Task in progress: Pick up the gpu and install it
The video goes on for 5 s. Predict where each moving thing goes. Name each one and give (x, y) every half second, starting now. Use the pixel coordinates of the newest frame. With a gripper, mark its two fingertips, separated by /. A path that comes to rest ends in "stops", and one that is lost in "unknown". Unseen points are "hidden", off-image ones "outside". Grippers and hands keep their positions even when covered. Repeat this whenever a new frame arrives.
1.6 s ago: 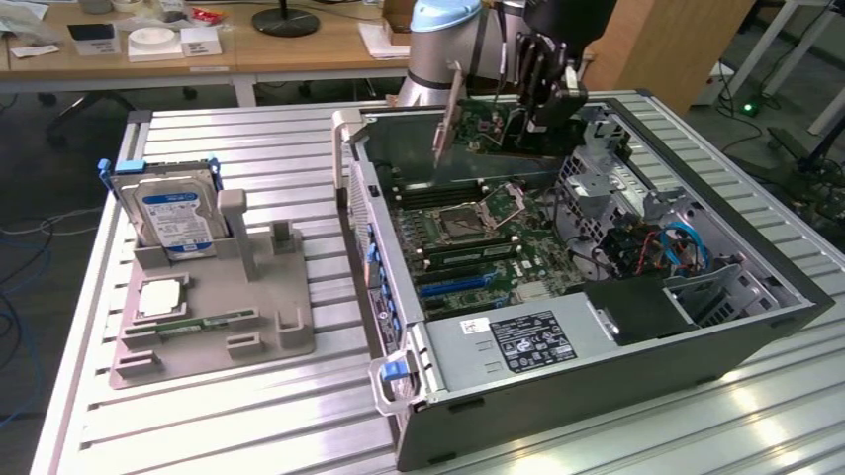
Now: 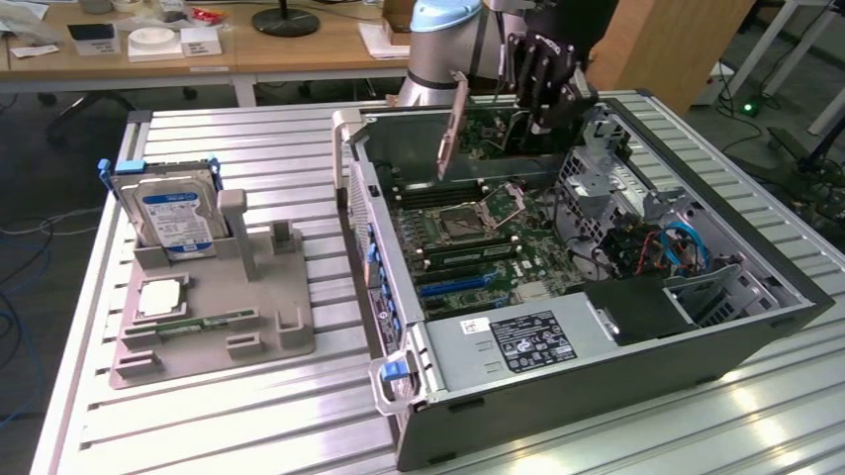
green graphics card with metal bracket: (512, 129) (512, 133) (512, 137) (512, 140) (512, 144) (511, 150) (508, 156) (506, 161) stops
gripper: (518, 139)/(526, 148) (523, 140)/(530, 150) (524, 143)/(532, 152) (522, 146)/(529, 155) (520, 151)/(527, 161) (519, 157)/(525, 167) (517, 161)/(524, 171) (516, 166)/(522, 176) (514, 168)/(521, 178) stops

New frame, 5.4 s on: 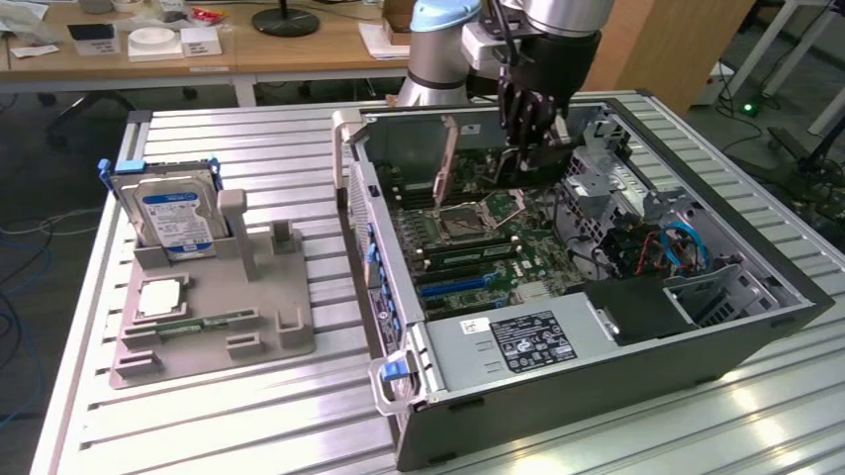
green graphics card with metal bracket: (502, 168) (501, 169) (500, 171) (498, 174) (499, 179) (499, 185) (499, 190) (499, 193) (498, 195) (495, 201) (490, 207)
gripper: (510, 172)/(516, 182) (509, 173)/(515, 183) (508, 176)/(514, 185) (506, 177)/(512, 187) (507, 182)/(513, 192) (508, 189)/(514, 199) (507, 193)/(513, 203) (507, 195)/(513, 205) (506, 197)/(512, 208) (507, 205)/(513, 216) (499, 210)/(504, 221)

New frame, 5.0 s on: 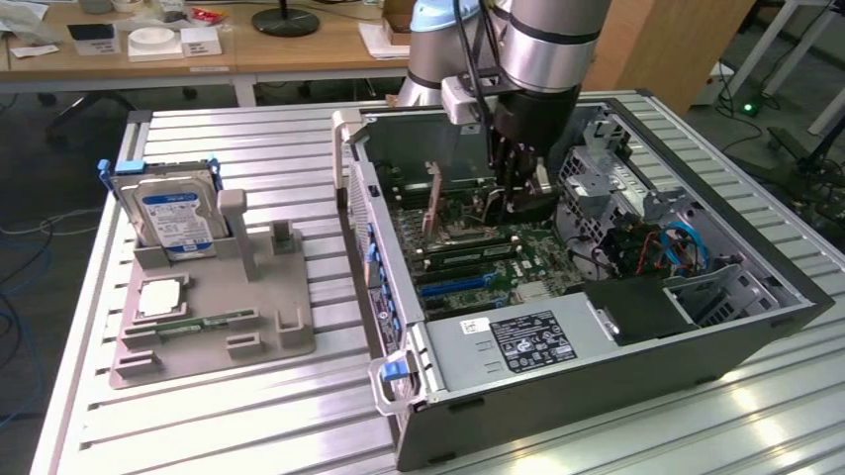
green graphics card with metal bracket: (490, 207) (486, 214) (483, 220) (479, 227) (474, 233) (469, 237) (466, 241) (463, 245) (462, 248) (461, 251) (459, 255)
gripper: (499, 210)/(504, 221) (500, 217)/(505, 227) (494, 223)/(499, 234) (489, 229)/(494, 240) (482, 234)/(487, 245) (479, 239)/(484, 250) (476, 243)/(481, 254) (472, 245)/(477, 256) (472, 248)/(477, 259) (469, 251)/(474, 262) (469, 254)/(474, 265)

